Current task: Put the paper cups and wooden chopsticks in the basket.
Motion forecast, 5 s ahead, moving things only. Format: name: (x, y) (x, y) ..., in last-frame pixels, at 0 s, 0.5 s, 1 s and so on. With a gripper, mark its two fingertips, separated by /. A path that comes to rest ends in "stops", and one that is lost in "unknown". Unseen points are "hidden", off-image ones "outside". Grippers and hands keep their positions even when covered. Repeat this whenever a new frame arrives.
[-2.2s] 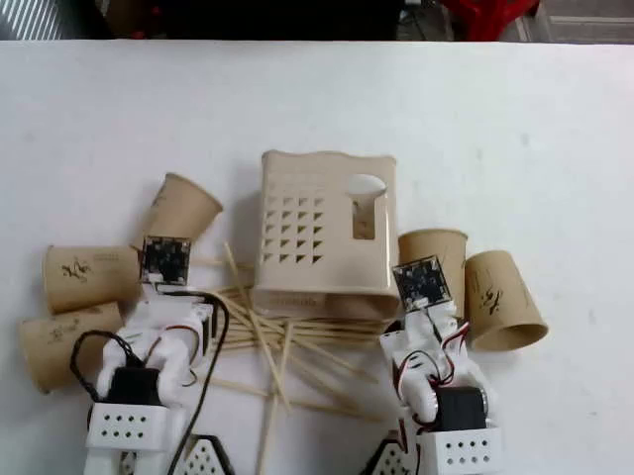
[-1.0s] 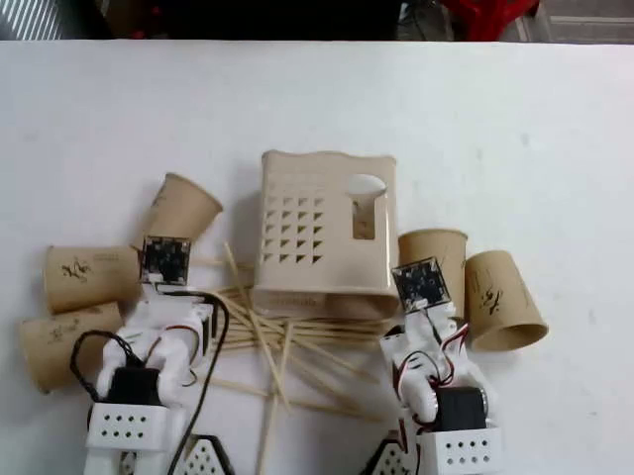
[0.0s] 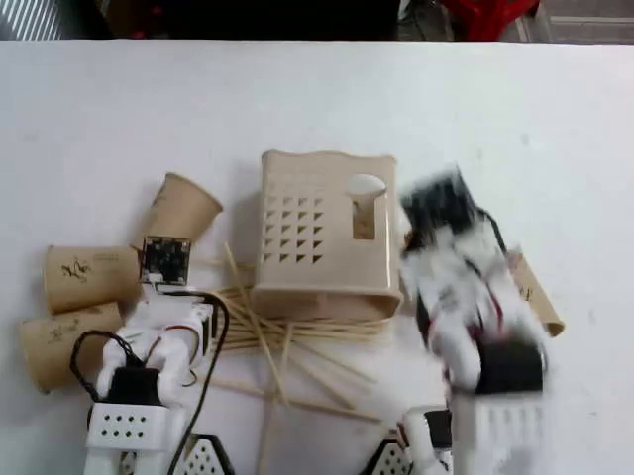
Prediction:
beige plastic basket: (326, 235) (326, 235) (325, 223) (324, 211) (322, 162) (321, 125) (326, 130) (331, 152) (326, 162) (314, 171) (308, 174)
left gripper: (172, 297)/(182, 297) (172, 297)/(182, 297) (172, 297)/(182, 297) (172, 297)/(182, 297) (172, 297)/(182, 297) (172, 297)/(182, 297) (174, 294)/(184, 295) (154, 252)/(183, 259) (84, 150)/(150, 154) (154, 77)/(222, 74) (207, 100)/(261, 107)
right gripper: (414, 242)/(429, 236) (371, 191)/(406, 180) (370, 182)/(399, 174) (370, 174)/(392, 169) (377, 129)/(395, 126) (384, 85)/(402, 83) (391, 74)/(416, 65) (396, 86)/(429, 66) (393, 102)/(423, 79) (378, 121)/(404, 93) (368, 123)/(392, 92)

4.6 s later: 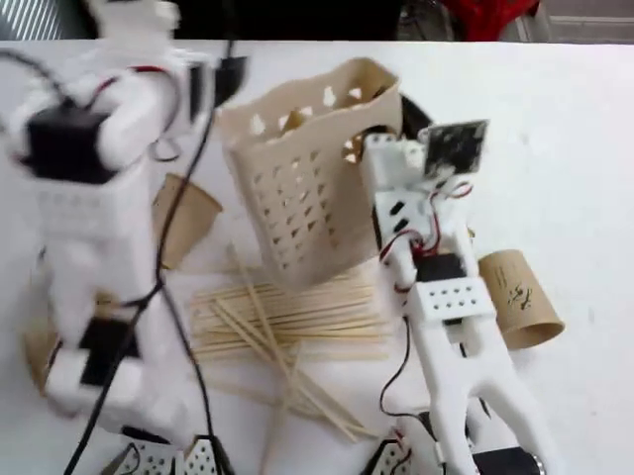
beige plastic basket: (312, 172) (307, 174) (299, 156) (297, 146) (299, 149) (298, 150) (285, 141) (274, 134) (272, 143) stops
left gripper: (176, 64)/(244, 61) (215, 109)/(266, 119) (243, 125)/(270, 138) (256, 125)/(269, 136) (260, 131)/(270, 138) (257, 135)/(269, 140) (245, 129)/(257, 134) (236, 125)/(248, 129) (234, 127)/(251, 131) (237, 118)/(255, 136) (240, 110)/(259, 141)
right gripper: (374, 124)/(399, 95) (366, 123)/(390, 91) (361, 126)/(382, 92) (360, 139)/(386, 106) (366, 147)/(397, 122) (379, 153)/(407, 136) (402, 170)/(419, 161) (425, 197)/(432, 194) (432, 266)/(442, 262) stops

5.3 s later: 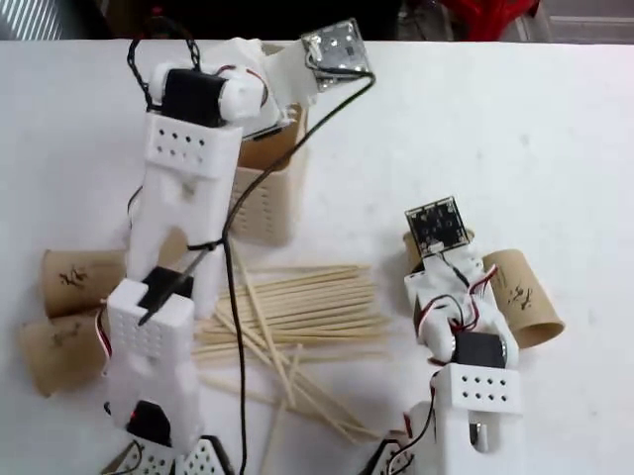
beige plastic basket: (266, 144) (267, 144) (270, 144) (283, 150) (295, 156) stops
left gripper: (242, 105)/(262, 144) (254, 104)/(257, 146) (260, 123)/(261, 135) (271, 128)/(278, 136) (283, 133)/(295, 137) (278, 129)/(299, 128) (244, 104)/(286, 96) (138, 91)/(185, 79) (82, 193)/(120, 194) (116, 254)/(145, 258) (120, 264)/(145, 268)
right gripper: (431, 272)/(441, 268) (431, 272)/(441, 268) (428, 273)/(438, 269) (428, 273)/(438, 269) (428, 273)/(438, 269) (428, 273)/(438, 269) (429, 273)/(439, 269) (452, 280)/(468, 269) (525, 312)/(562, 272) (525, 330)/(569, 292) (530, 332)/(556, 306)

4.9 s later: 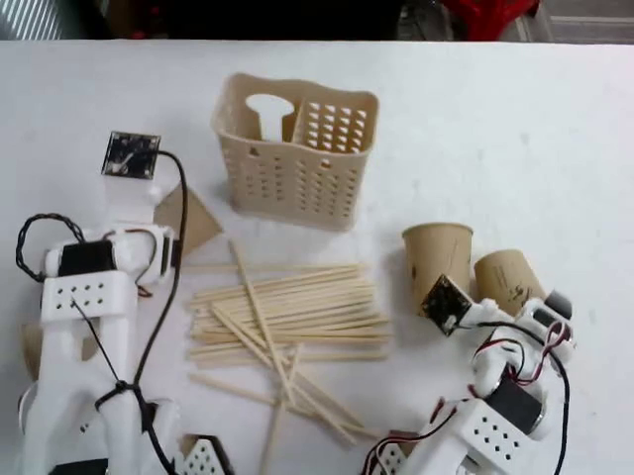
brown paper cup: (516, 300) (538, 315) (483, 248) (345, 124) (332, 98) (333, 127) stops
brown paper cup: (438, 268) (438, 268) (438, 268) (438, 268) (438, 268) (438, 268) (438, 268) (438, 268) (438, 268) (465, 231) (437, 136)
right gripper: (526, 329)/(555, 300) (544, 344)/(560, 333) (503, 261)/(522, 248) (381, 115)/(404, 107) (366, 102)/(381, 99) (366, 119)/(389, 115) (471, 163)/(505, 167) (448, 204)/(491, 216) (452, 235)/(488, 244) (482, 201)/(503, 208) (456, 112)/(471, 110)

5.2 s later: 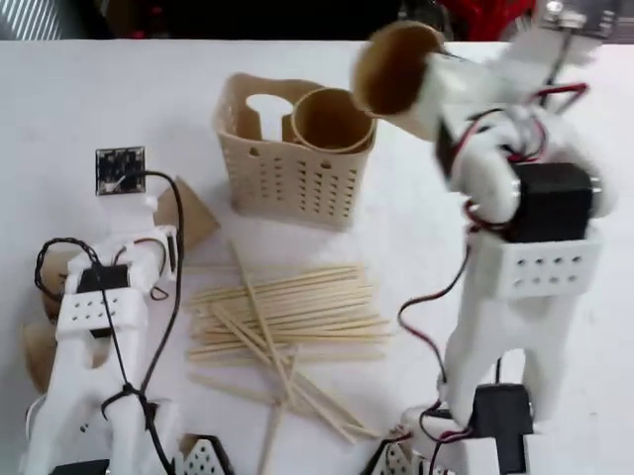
brown paper cup: (410, 82) (314, 80) (312, 98) (324, 108) (328, 112) (332, 116) stops
brown paper cup: (73, 347) (73, 347) (73, 347) (73, 347) (73, 347) (73, 347) (73, 347) (73, 347) (74, 347) (78, 346) (102, 325)
left gripper: (127, 273)/(148, 273) (127, 273)/(148, 273) (127, 273)/(148, 273) (127, 273)/(148, 273) (127, 273)/(148, 273) (127, 273)/(148, 273) (115, 268)/(137, 268) (56, 267)/(85, 270) (22, 348)/(48, 364) (42, 355)/(72, 379) (71, 329)/(112, 355)
right gripper: (431, 61)/(446, 54) (326, 58)/(340, 50) (326, 77)/(345, 70) (377, 114)/(402, 107) (441, 160)/(469, 154) (505, 206)/(535, 201) (491, 233)/(520, 227) (460, 300)/(483, 295) (439, 332)/(459, 327) (436, 336)/(455, 332) (436, 337)/(454, 332)

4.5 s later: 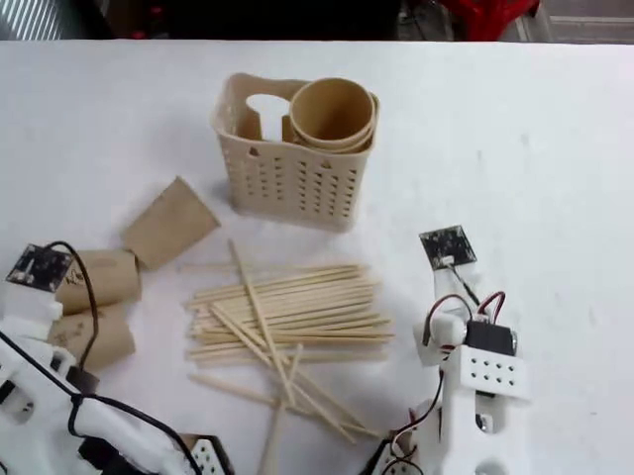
brown paper cup: (78, 346) (102, 325) (125, 304) (140, 282) (119, 245) (108, 159) (194, 77) (238, 84) (283, 90) (316, 96) (307, 104)
brown paper cup: (89, 281) (89, 279) (89, 277) (87, 270) (78, 251) hidden (78, 251) stops
brown paper cup: (171, 224) (171, 222) (171, 221) (170, 217) (163, 206) (162, 205) hidden hidden hidden (162, 205) (162, 205)
left gripper: (42, 355)/(72, 379) (71, 329)/(112, 355) (101, 302)/(151, 332) (126, 280)/(174, 307) (124, 264)/(135, 272) (118, 187)/(130, 195) (202, 105)/(214, 112) (245, 109)/(256, 116) (288, 113)/(299, 120) (321, 117)/(331, 125) (312, 124)/(322, 132)

